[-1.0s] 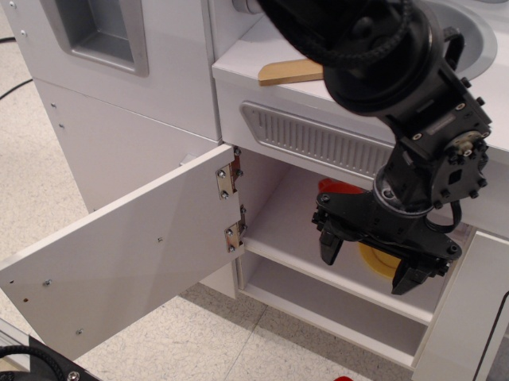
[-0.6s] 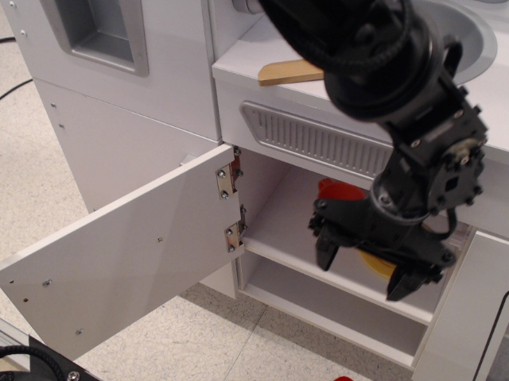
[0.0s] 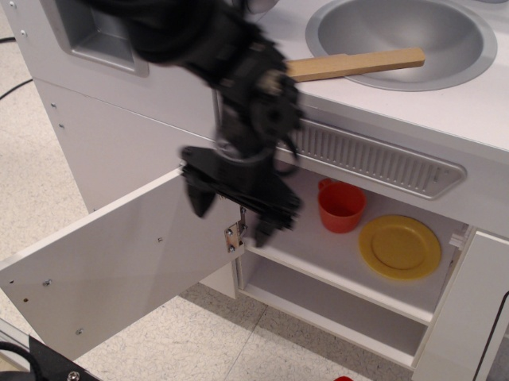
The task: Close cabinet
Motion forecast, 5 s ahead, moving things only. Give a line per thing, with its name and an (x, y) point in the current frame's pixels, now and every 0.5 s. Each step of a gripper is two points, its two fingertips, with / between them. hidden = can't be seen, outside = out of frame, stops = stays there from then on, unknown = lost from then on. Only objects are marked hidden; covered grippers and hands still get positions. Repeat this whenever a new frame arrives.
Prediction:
white cabinet door: (134, 252) (134, 252) (134, 252) (150, 272) (232, 302) (277, 291) (285, 289) (285, 289) (285, 289) (305, 280) (334, 249)
black robot gripper: (200, 217)/(260, 246) (136, 187)/(189, 217) (118, 184)/(166, 213) (143, 205)/(196, 239) (205, 250)/(260, 280) (271, 239)/(335, 266) (261, 242)/(326, 275) (182, 263)/(236, 302) (184, 292)/(232, 328) (239, 305)/(294, 336) (305, 288)/(363, 307)

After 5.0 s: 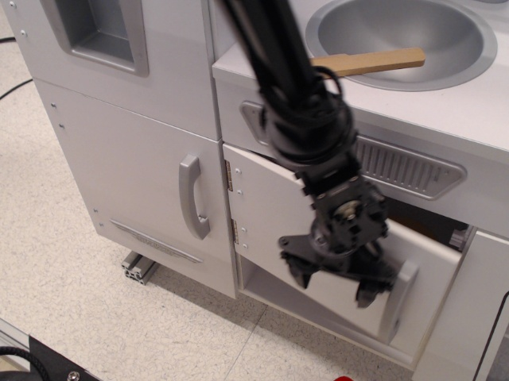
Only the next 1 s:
white cabinet door: (334, 249) (338, 239) (338, 239)
black robot gripper: (305, 288)/(363, 307) (314, 282)/(371, 298) (289, 302)/(347, 327)

